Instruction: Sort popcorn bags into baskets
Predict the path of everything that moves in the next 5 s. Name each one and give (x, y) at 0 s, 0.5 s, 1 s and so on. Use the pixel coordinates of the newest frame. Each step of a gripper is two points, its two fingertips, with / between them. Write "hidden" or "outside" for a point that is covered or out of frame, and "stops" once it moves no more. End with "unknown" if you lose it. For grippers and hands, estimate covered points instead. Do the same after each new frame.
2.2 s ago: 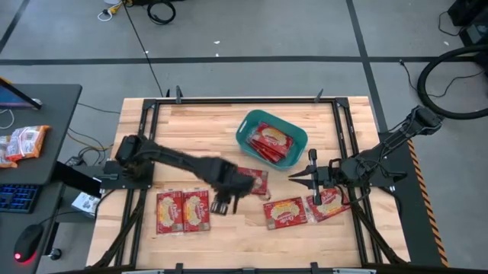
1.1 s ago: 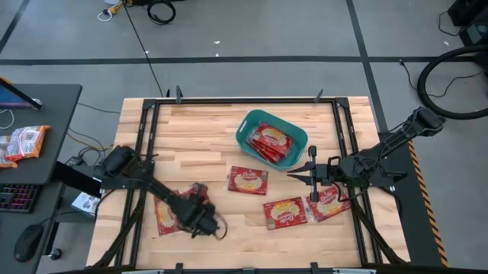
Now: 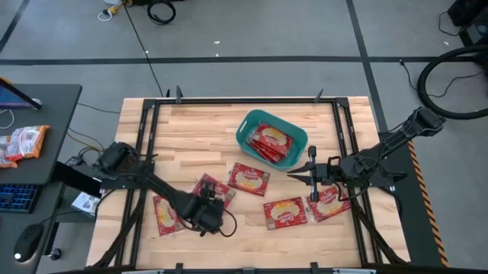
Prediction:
red popcorn bag: (213, 192) (213, 192) (215, 192) (231, 189) (253, 161) (267, 144) (273, 139) stops
robot's left gripper: (213, 197)/(211, 209) (213, 197)/(210, 208) (211, 202)/(211, 202) (229, 198)/(229, 198) (249, 167)/(249, 167) (265, 147)/(265, 147) (270, 141)/(269, 145) (260, 177)/(258, 182) (253, 189)/(250, 198) (249, 184)/(246, 194) (247, 185)/(246, 188)

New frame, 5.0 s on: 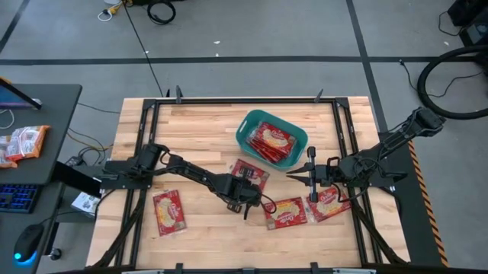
red popcorn bag: (249, 176) (249, 177) (255, 167) (266, 149) (272, 142) stops
red popcorn bag: (169, 212) (169, 212) (169, 212) (169, 212) (169, 212) (169, 212) (169, 212) (169, 212) (169, 212) (197, 198) (218, 186)
robot's left gripper: (247, 185)/(246, 188) (247, 185)/(247, 185) (256, 173)/(256, 173) (261, 146)/(261, 146) (270, 129)/(270, 129) (270, 135)/(270, 136) (262, 155)/(261, 163) (212, 196)/(211, 204) (173, 209)/(173, 217) (186, 200)/(186, 207) (221, 178)/(221, 184)

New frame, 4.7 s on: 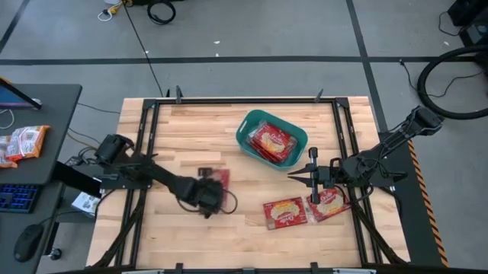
red popcorn bag: (216, 189) (219, 185) (221, 182) (224, 179) (231, 172) (239, 165) (248, 155) (259, 140) (267, 131) (269, 132) (271, 134)
robot's left gripper: (211, 186)/(212, 193) (217, 186)/(215, 193) (211, 199)/(208, 204) (215, 196)/(211, 202) (216, 198)/(215, 200) (232, 180)/(232, 180) (246, 139)/(246, 139) (254, 112)/(254, 112) (272, 134)/(272, 134) (279, 147)/(279, 149) (277, 148)/(277, 155)

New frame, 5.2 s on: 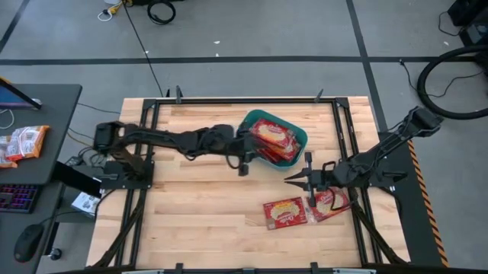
red popcorn bag: (285, 213) (285, 213) (285, 213) (285, 213) (286, 214) (287, 213) (287, 214) (288, 217) (283, 209) (274, 186) (266, 146)
robot's left gripper: (268, 148)/(268, 154) (250, 155)/(250, 160) (237, 155)/(237, 161) (220, 155)/(221, 161) (212, 154)/(213, 160) stops
robot's right gripper: (284, 182)/(284, 179) (267, 197)/(267, 195) (272, 209)/(272, 202) (283, 208)/(284, 199) (285, 208)/(285, 201) (286, 204)/(286, 202) (286, 207)/(287, 200) (284, 214)/(284, 207) (284, 208)/(284, 208) (270, 180)/(270, 180) (263, 138)/(263, 138)

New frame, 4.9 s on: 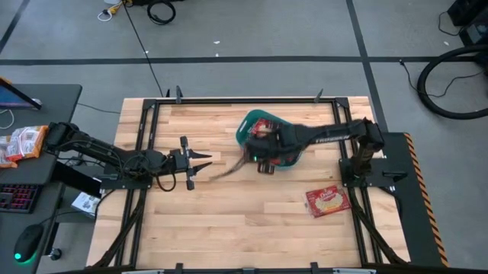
red popcorn bag: (265, 150) (271, 128) (273, 132) stops
red popcorn bag: (327, 201) (327, 201) (327, 201) (327, 201) (327, 201) (327, 201) (327, 200) (326, 197) (326, 195) (318, 194) (300, 195)
robot's right gripper: (263, 146)/(263, 145) (270, 120)/(270, 120) (279, 123)/(281, 120) (274, 152)/(275, 147) (298, 195)/(298, 189) (317, 213)/(319, 202) (329, 219)/(329, 208) (336, 215)/(336, 204) (334, 211)/(335, 203) (331, 204)/(331, 204) (300, 197)/(300, 197)

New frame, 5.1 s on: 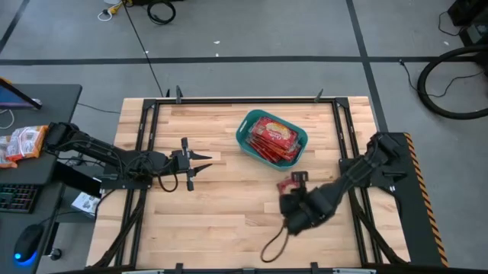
robot's right gripper: (293, 196)/(293, 195) (279, 203)/(280, 197) (277, 224)/(279, 213) (280, 210)/(284, 201) (283, 207)/(289, 199) (289, 208)/(292, 203) (295, 206)/(295, 206) (296, 202)/(296, 200) (306, 203)/(308, 199) (321, 201)/(323, 196) (318, 201)/(316, 195)

